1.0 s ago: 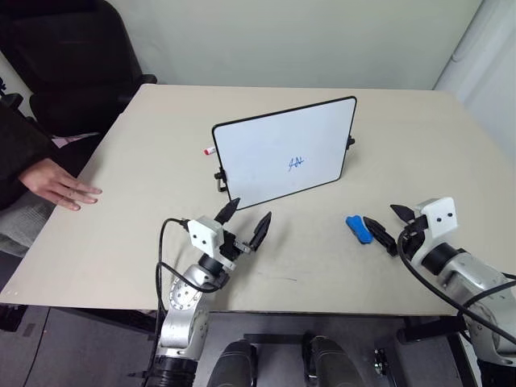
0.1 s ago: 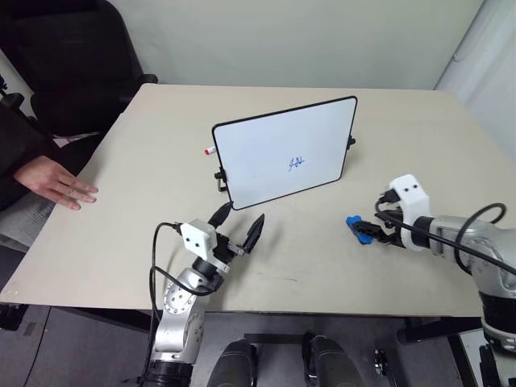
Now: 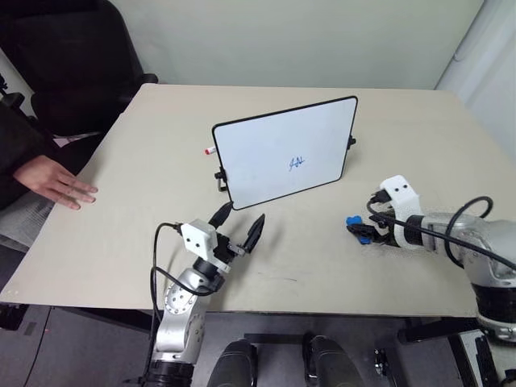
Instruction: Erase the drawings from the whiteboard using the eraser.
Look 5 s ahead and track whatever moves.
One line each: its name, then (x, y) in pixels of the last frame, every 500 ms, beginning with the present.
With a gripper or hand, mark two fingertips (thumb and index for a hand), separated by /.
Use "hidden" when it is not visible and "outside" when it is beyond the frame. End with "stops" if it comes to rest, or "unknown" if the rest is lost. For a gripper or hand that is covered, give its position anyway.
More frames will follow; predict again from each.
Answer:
blue eraser: (360, 229) (361, 230) (355, 225) (317, 195) (295, 172) (289, 171) (280, 172) (261, 163) (258, 169) (264, 156) (264, 181)
left gripper: (233, 201)/(264, 214) (231, 206)/(262, 217) (229, 209)/(261, 219) (226, 208)/(258, 219) (217, 206)/(248, 217) stops
right gripper: (347, 227)/(368, 217) (351, 230)/(367, 222) (346, 226)/(359, 220) (309, 196)/(323, 191) (289, 174)/(302, 169) (282, 174)/(297, 169) (271, 176)/(287, 169) (253, 168)/(268, 161) (250, 174)/(266, 166) (256, 161)/(272, 154) (257, 185)/(272, 178)
human hand: (71, 177)/(98, 189) (75, 178)/(95, 189) (76, 179)/(92, 189) (71, 179)/(86, 189) (55, 183)/(71, 191) (42, 188)/(60, 195) (23, 198)/(42, 206) (11, 206)/(29, 212) stops

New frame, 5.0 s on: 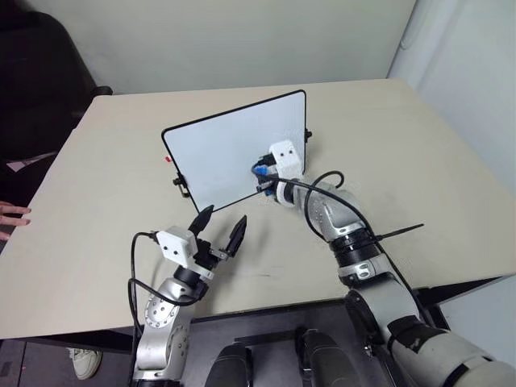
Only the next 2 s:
blue eraser: (264, 181) (270, 169) (273, 137) (269, 164) (314, 190)
right gripper: (257, 185)/(272, 178) (262, 173)/(278, 167) (266, 142)/(281, 135) (262, 169)/(277, 162) (307, 193)/(322, 186)

